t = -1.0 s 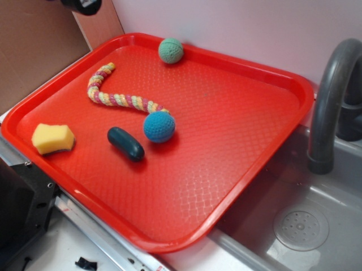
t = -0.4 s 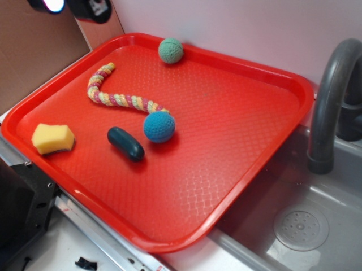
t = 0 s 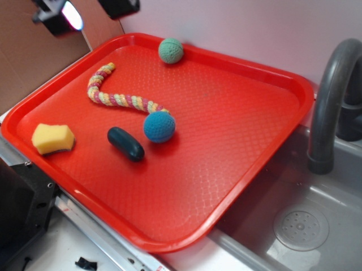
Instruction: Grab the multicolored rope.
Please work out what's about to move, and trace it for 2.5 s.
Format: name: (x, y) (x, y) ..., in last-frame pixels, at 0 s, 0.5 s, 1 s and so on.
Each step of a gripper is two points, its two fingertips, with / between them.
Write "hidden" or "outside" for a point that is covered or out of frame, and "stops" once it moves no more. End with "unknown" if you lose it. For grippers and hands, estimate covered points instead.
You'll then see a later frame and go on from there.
multicolored rope: (115, 99) (115, 99) (115, 99) (117, 100) (123, 89) (137, 60)
blue crocheted ball: (159, 127) (159, 127) (159, 127) (159, 128) (159, 132) (158, 141)
robot's right gripper: (82, 26)/(126, 12) (120, 73)/(157, 47) (139, 112)/(165, 84) (148, 114)/(169, 93) (152, 113)/(165, 101) (151, 70)/(169, 62)

